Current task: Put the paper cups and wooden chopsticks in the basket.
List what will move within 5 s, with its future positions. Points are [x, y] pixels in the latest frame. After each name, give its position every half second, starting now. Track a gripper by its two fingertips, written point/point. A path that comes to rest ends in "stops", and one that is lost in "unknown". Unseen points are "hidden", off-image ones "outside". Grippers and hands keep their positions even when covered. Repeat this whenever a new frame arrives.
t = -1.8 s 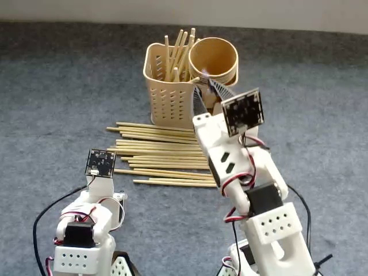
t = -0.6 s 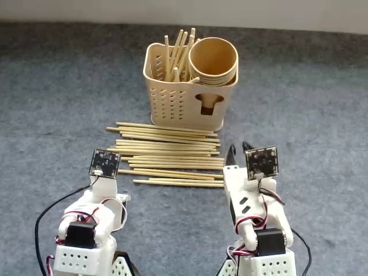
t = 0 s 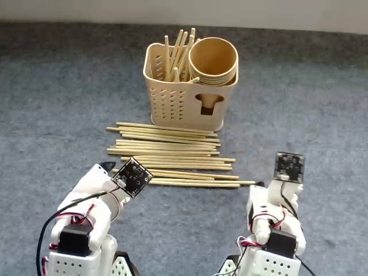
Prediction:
wooden chopstick: [202, 181] [202, 181] [202, 181] [202, 181] [202, 181] [201, 180] [199, 179] [198, 178] [194, 162] [190, 126] [175, 52]
wooden chopstick: [186, 183] [186, 183] [186, 183] [186, 183] [186, 183] [186, 183] [185, 183] [183, 183] [179, 169] [175, 140] [171, 68]
left gripper: [115, 164]/[122, 176] [133, 163]/[139, 176] [151, 163]/[155, 176] [161, 168]/[165, 181] [171, 174]/[173, 187] [175, 177]/[177, 189] [176, 179]/[178, 187] [177, 180]/[178, 185] [172, 167]/[174, 172] [167, 139]/[171, 143] [164, 70]/[173, 72]
right gripper: [259, 182]/[271, 184] [264, 188]/[277, 191] [270, 193]/[282, 198] [273, 194]/[285, 199] [276, 194]/[287, 199] stops

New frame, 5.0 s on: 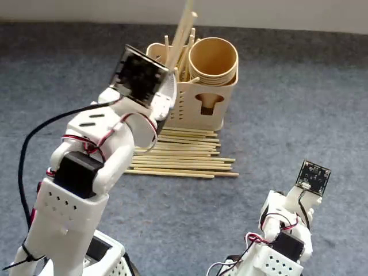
wooden chopstick: [175, 52] [163, 17] [163, 25] [164, 32] [164, 39] [166, 78] [176, 87] stops
wooden chopstick: [171, 68] [162, 28] [163, 34] [164, 40] [166, 46] [165, 81] [174, 90] stops
left gripper: [164, 70]/[173, 72] [156, 16]/[170, 18] [157, 26]/[169, 29] [158, 37]/[169, 39] [159, 47]/[169, 50] [155, 57]/[173, 63] [161, 69]/[182, 77] [163, 100]/[180, 110] [163, 135]/[174, 148] [166, 159]/[171, 173] [169, 166]/[174, 179]

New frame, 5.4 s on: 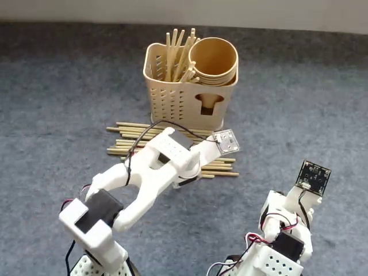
wooden chopstick: [162, 173] [162, 172] [164, 187] [164, 189] [159, 174] [163, 133] [161, 89] [161, 56] [162, 38] [170, 60] [173, 89]
left gripper: [171, 168]/[175, 180] [172, 169]/[174, 177] [176, 181]/[178, 186] [176, 183]/[178, 187] [167, 166]/[171, 171] [164, 123]/[170, 126] [161, 74]/[168, 77] [157, 39]/[165, 40] [161, 23]/[168, 24] [162, 34]/[173, 38] [132, 63]/[148, 67]

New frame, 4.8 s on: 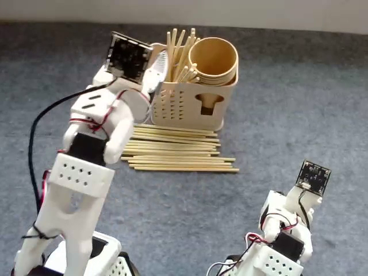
left gripper: [149, 45]/[166, 50] [105, 91]/[121, 93] [97, 123]/[112, 124] [88, 138]/[103, 138] [80, 153]/[95, 152] [72, 159]/[87, 158] stops
right gripper: [277, 194]/[288, 200] [277, 194]/[288, 200] [277, 194]/[288, 200] [273, 182]/[285, 185] [268, 170]/[281, 170] [230, 174]/[240, 167] [194, 173]/[201, 163] [178, 171]/[184, 160] [177, 172]/[182, 160] [178, 170]/[183, 159] [177, 172]/[182, 162]

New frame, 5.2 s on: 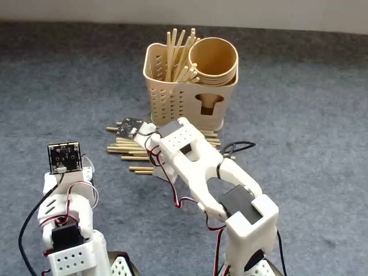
wooden chopstick: [187, 172] [187, 171] [187, 171] [187, 180] [188, 185] [182, 179] [173, 158] [163, 119] [153, 81] [160, 75] [167, 70]
wooden chopstick: [181, 169] [181, 167] [184, 168] [184, 176] [184, 180] [179, 174] [170, 155] [161, 119] [152, 82] [159, 77] [165, 71]
right gripper: [177, 175]/[181, 164] [177, 173]/[181, 164] [178, 173]/[181, 166] [178, 179]/[182, 173] [180, 182]/[183, 177] [178, 177]/[182, 173] [170, 158]/[175, 154] [158, 116]/[165, 113] [145, 75]/[155, 72] [153, 64]/[163, 60] [161, 53]/[171, 48]

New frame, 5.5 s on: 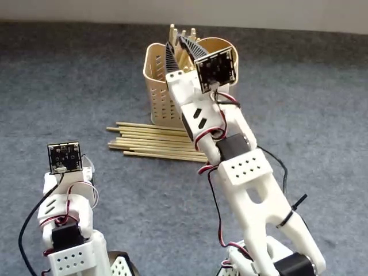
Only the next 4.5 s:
wooden chopstick: [172, 66] [162, 78] [158, 83] stops
wooden chopstick: [184, 156] [184, 156] [184, 156] [184, 156] [184, 156] [187, 163] [191, 170] stops
wooden chopstick: [175, 158] [175, 158] [175, 158] [175, 158] [175, 158] [177, 164] [181, 171] [181, 171] [180, 174] [179, 176]
right gripper: [168, 41]/[179, 36] [157, 92]/[169, 84] [159, 127]/[169, 118] [169, 152]/[177, 142] [172, 161]/[179, 150] [175, 166]/[180, 156] [177, 172]/[182, 163] [177, 169]/[182, 159] [176, 174]/[181, 163] [175, 177]/[181, 165]

